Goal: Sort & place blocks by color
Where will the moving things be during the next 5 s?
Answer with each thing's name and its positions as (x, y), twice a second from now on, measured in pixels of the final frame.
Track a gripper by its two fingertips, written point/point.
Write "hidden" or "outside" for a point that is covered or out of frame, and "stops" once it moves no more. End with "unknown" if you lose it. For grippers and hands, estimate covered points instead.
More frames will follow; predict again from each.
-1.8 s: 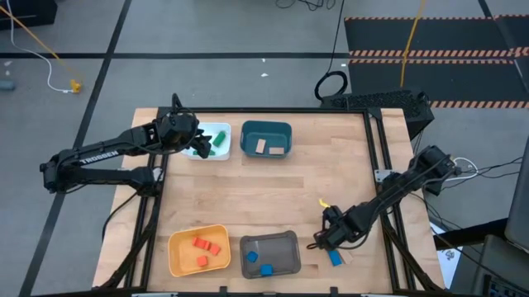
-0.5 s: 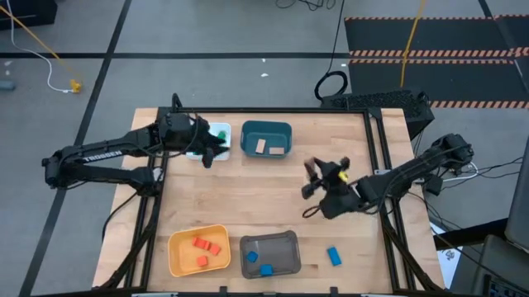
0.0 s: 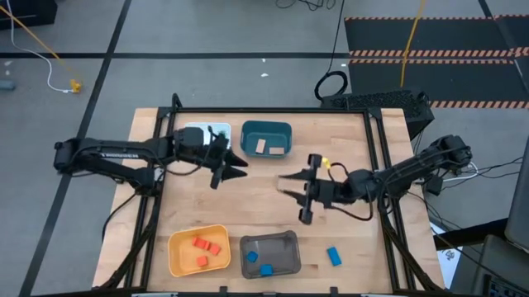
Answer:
long wooden block: (279, 183) (303, 225) (290, 219) (277, 213) (268, 209) (265, 206) (263, 204) (263, 198) (263, 188) (263, 174) (264, 145)
robot's left gripper: (247, 165)/(247, 173) (253, 186)/(247, 199) (265, 185)/(260, 198) (266, 187)/(260, 200) (264, 191)/(257, 203) (262, 200)/(254, 211) (262, 199)/(254, 211) (259, 201)/(257, 204) (260, 198)/(258, 201) (263, 179)/(262, 181) (265, 148)/(264, 150)
robot's right gripper: (282, 181)/(284, 172) (307, 225)/(304, 216) (283, 211)/(280, 203) (272, 208)/(268, 199) (272, 208)/(267, 201) (272, 206)/(267, 198) (270, 203)/(266, 195) (270, 205)/(266, 195) (264, 189)/(260, 177) (264, 174)/(259, 160) (283, 156)/(285, 143)

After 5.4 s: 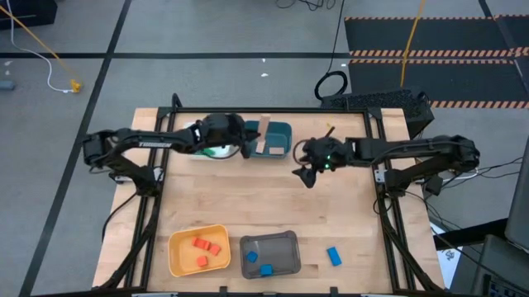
long wooden block: (263, 128) (266, 140) (268, 142) (270, 143) stops
robot's left gripper: (258, 132)/(259, 134) (256, 137)/(259, 140) (261, 137)/(266, 144) (266, 149)/(269, 156) (268, 157)/(270, 166) (269, 163)/(270, 171) (268, 167)/(269, 176) (266, 169)/(267, 178) stops
robot's right gripper: (292, 169)/(298, 159) (300, 195)/(308, 188) (300, 203)/(307, 200) (296, 212)/(301, 207) (306, 223)/(314, 218) (322, 252)/(333, 251) (325, 254)/(333, 254) (323, 251)/(330, 251) (324, 249)/(335, 247) (324, 253)/(336, 252) (328, 255)/(339, 252)

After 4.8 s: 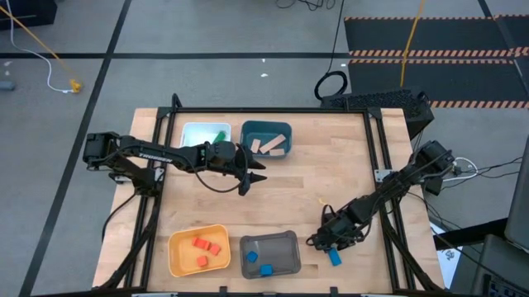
blue rectangular block: (334, 256) (335, 256) (324, 238) (304, 207) (283, 204) (278, 226) (278, 242) (278, 254) (280, 262) stops
robot's left gripper: (265, 168)/(266, 178) (263, 169)/(265, 179) (263, 169)/(265, 179) (263, 170)/(265, 179) (263, 170)/(265, 179) (263, 170)/(265, 179) (263, 170)/(265, 179) (263, 170)/(265, 179) (253, 161)/(254, 171) (212, 145)/(214, 155) (192, 139)/(194, 148)
robot's right gripper: (324, 255)/(336, 253) (333, 253)/(339, 251) (320, 235)/(325, 234) (302, 197)/(306, 195) (277, 196)/(279, 191) (278, 227)/(278, 221) (275, 244)/(274, 238) (276, 253)/(274, 243) (285, 245)/(282, 232) (299, 214)/(297, 201) (302, 204)/(301, 190)

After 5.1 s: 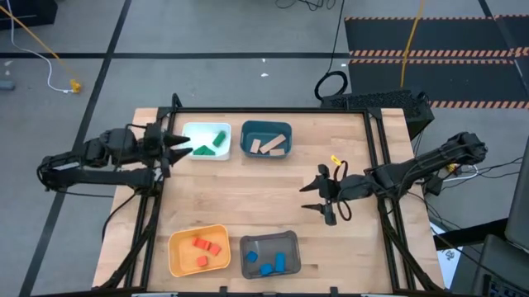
robot's left gripper: (192, 139)/(195, 149) (210, 148)/(213, 157) (214, 153)/(216, 161) (214, 156)/(216, 164) stops
robot's right gripper: (302, 203)/(301, 189) (302, 203)/(301, 190) (313, 198)/(312, 186) (321, 194)/(319, 182) stops

